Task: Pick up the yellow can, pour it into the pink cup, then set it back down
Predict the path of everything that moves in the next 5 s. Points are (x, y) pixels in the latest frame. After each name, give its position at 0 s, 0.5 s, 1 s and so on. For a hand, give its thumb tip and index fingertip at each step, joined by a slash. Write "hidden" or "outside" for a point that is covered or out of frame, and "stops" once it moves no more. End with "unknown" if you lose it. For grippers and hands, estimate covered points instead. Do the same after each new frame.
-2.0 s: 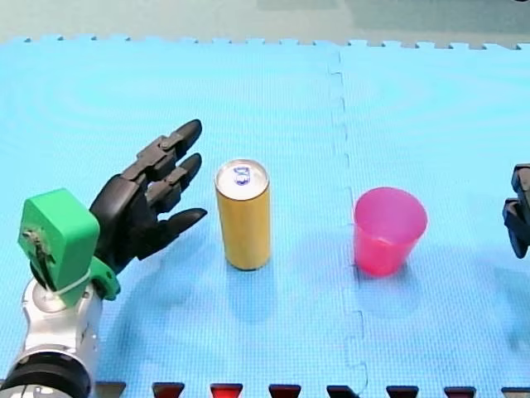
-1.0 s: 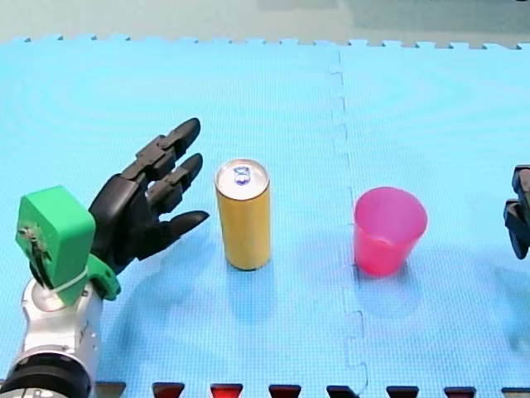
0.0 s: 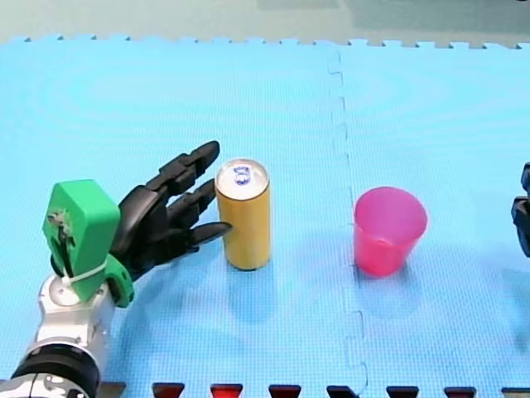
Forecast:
yellow can: (244, 215) (248, 215) (255, 215) (262, 216) (261, 216) (261, 216) (260, 214) (257, 206) (252, 189) (264, 150) (288, 129)
left robot hand: (230, 226)/(217, 144) (245, 234)/(235, 153) (258, 239)/(253, 159) (267, 240)/(266, 159) (270, 226)/(260, 148) (277, 225)/(263, 149) (286, 229)/(269, 159) (282, 220)/(264, 166) (277, 203)/(256, 156) (290, 181)/(274, 113) (308, 173)/(303, 91)
right robot hand: (528, 240)/(528, 255) outside outside outside outside outside outside outside (528, 244)/(527, 258) (528, 245)/(522, 260) (528, 245)/(517, 261)

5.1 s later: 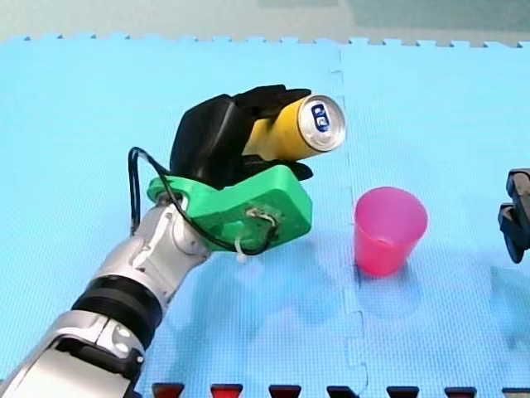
yellow can: (293, 130) (321, 139) (328, 143) (339, 138) (344, 135) (348, 134) stops
left robot hand: (311, 174)/(310, 92) (328, 180)/(336, 99) (328, 182)/(348, 105) (332, 175)/(361, 99) (336, 171)/(367, 96) (338, 169)/(373, 96) (337, 168)/(378, 99) (335, 167)/(377, 101) stops
right robot hand: (528, 245)/(516, 260) (528, 245)/(508, 259) (528, 247)/(503, 258) (528, 247)/(501, 255) (528, 246)/(502, 253) (528, 246)/(502, 253) (528, 245)/(503, 252) stops

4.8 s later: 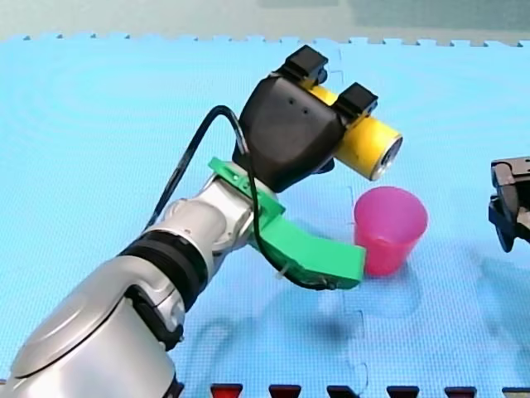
yellow can: (350, 133) (349, 132) (339, 126) (314, 113) (266, 127) (256, 148) (237, 163) (232, 165) (233, 187) (248, 208) (250, 210)
left robot hand: (333, 166)/(375, 103) (332, 164)/(374, 101) (330, 161)/(359, 90) (324, 153)/(324, 67) (295, 165)/(269, 88) (285, 172)/(252, 113) (265, 183)/(233, 125) (259, 185)/(228, 128) (260, 207)/(230, 150) (273, 225)/(246, 170) (274, 223)/(244, 172)
right robot hand: (528, 240)/(507, 250) (528, 240)/(507, 250) (528, 242)/(506, 253) (528, 244)/(505, 254) (528, 240)/(508, 254) (528, 238)/(514, 254) (528, 239)/(517, 254) (528, 240)/(517, 255) (528, 241)/(521, 256) (528, 244)/(527, 259) outside

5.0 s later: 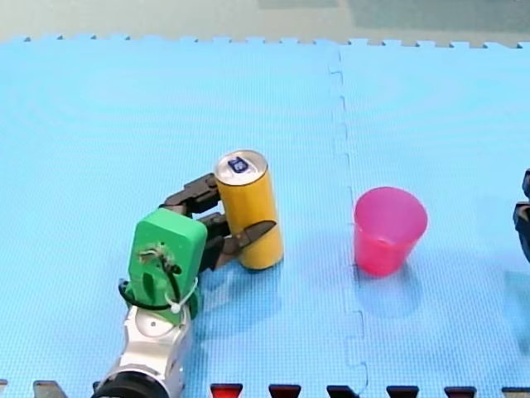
left robot hand: (274, 223)/(244, 172) (279, 233)/(251, 173) (285, 244)/(262, 173) (280, 241)/(255, 177) (276, 239)/(247, 182) (274, 237)/(246, 181) (269, 233)/(241, 175) (268, 236)/(220, 162) (252, 222)/(200, 157) (204, 212)/(176, 156) (178, 214)/(155, 158)

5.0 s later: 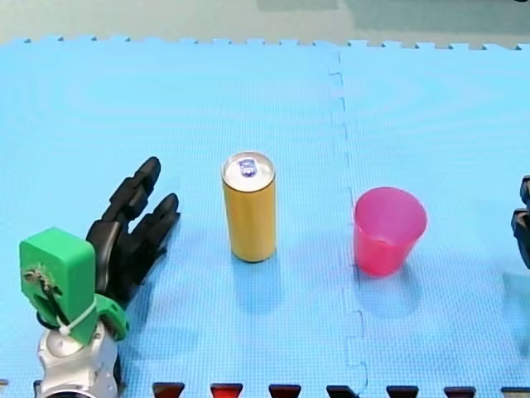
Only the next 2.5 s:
left robot hand: (178, 214)/(155, 158) (171, 217)/(158, 156) (177, 216)/(168, 153) (184, 215)/(175, 147) (176, 200)/(169, 128) (164, 179)/(158, 103)

